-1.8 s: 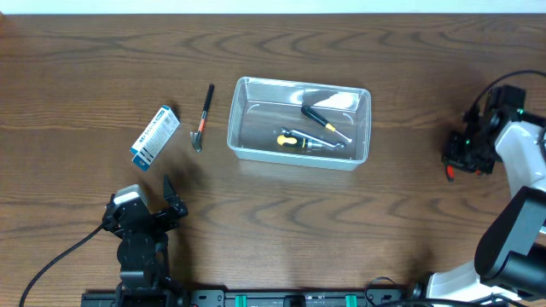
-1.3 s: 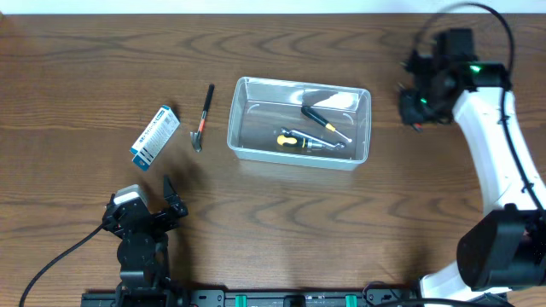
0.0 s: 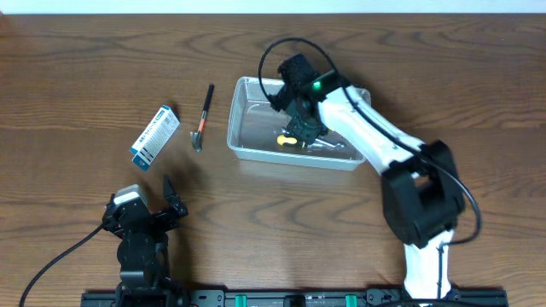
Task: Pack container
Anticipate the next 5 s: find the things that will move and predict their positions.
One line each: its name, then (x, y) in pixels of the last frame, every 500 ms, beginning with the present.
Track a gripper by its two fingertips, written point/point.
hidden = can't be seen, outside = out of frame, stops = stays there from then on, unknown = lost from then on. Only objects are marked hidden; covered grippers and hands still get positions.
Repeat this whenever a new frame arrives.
robot's left gripper: (122, 194)/(165, 178) (122, 194)/(165, 178) (122, 194)/(165, 178) (122, 194)/(165, 178) (122, 194)/(165, 178) (122, 194)/(165, 177) (126, 171)/(172, 161) (113, 85)/(167, 80) (120, 93)/(172, 88) (148, 111)/(187, 111) (167, 124)/(195, 125)
robot's right gripper: (307, 130)/(308, 129) (301, 144)/(314, 129) (297, 103)/(322, 84) (416, 56)/(466, 53) (435, 67)/(485, 69) stops

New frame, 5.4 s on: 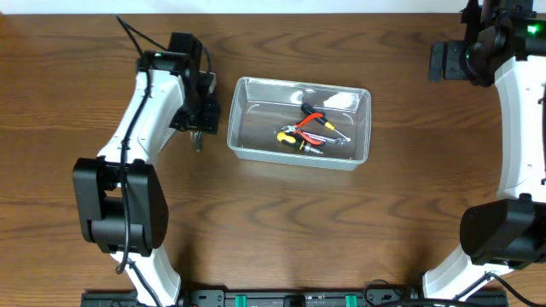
small hammer with black and orange handle: (202, 119) (202, 119) (202, 119) (202, 119) (202, 119) (201, 119) (200, 117) (185, 70) (243, 58) (288, 90) (303, 125)
robot's left gripper: (187, 126)/(214, 130) (189, 125)/(216, 128) (187, 141)/(209, 143) (190, 143)/(204, 144) (193, 144)/(202, 145) (197, 144)/(198, 144) (197, 144)/(198, 144) (184, 98)/(185, 98) (230, 97)/(231, 97) (271, 122)/(271, 122) (273, 145)/(274, 145)

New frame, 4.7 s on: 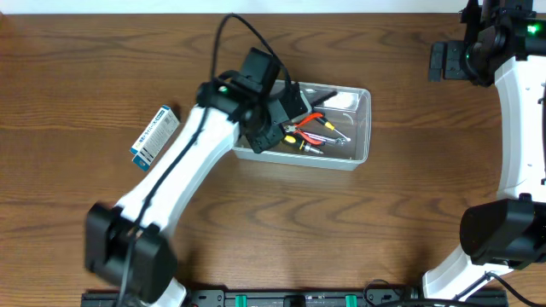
small hammer with black and orange handle: (305, 109) (301, 137) (308, 138) (305, 156) stops
robot's left gripper: (273, 132)/(273, 133) (272, 148)/(274, 151) (267, 131)/(279, 152) (224, 73)/(250, 98) (103, 80)/(145, 88) (103, 100)/(149, 110) (131, 123)/(170, 133) (143, 130)/(175, 138) (145, 130)/(173, 138) (145, 132)/(172, 138) (150, 135)/(173, 141)

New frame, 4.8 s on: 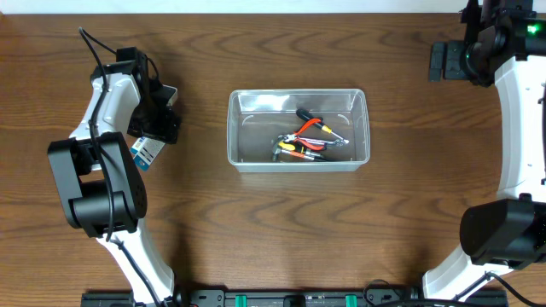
white and blue box: (155, 137) (156, 138) (157, 139) (152, 128) hidden hidden hidden (287, 142) (289, 148) (293, 146) (295, 144)
robot's left gripper: (147, 135)/(174, 141) (152, 136)/(171, 140) (159, 137)/(164, 138) (158, 131)/(161, 132) (159, 98)/(163, 100) (240, 101)/(243, 104) (278, 122)/(280, 125) (287, 139)/(289, 142) (294, 149)/(295, 152) (278, 129)/(292, 153) (253, 94)/(280, 124)

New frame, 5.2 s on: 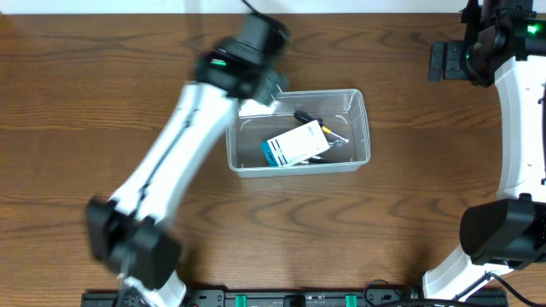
robot's left gripper: (220, 55)/(262, 74) (77, 56)/(129, 39) (60, 61)/(111, 42) stops
robot's right gripper: (434, 68)/(484, 69) (434, 68)/(484, 69) (434, 68)/(484, 69) (431, 57)/(493, 52) (467, 140)/(543, 140) (436, 146)/(499, 145) (402, 163)/(454, 158) (393, 170)/(440, 166) stops

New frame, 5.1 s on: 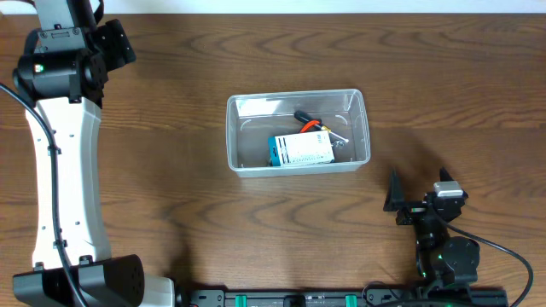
robot's left gripper: (60, 61)/(111, 42) (60, 61)/(111, 42) (59, 59)/(110, 39) outside/(62, 60) (44, 180)/(94, 147) (103, 197)/(132, 166) (117, 199)/(144, 171) (128, 204)/(154, 178) (128, 204)/(154, 178) (120, 200)/(160, 182) (117, 196)/(163, 186)

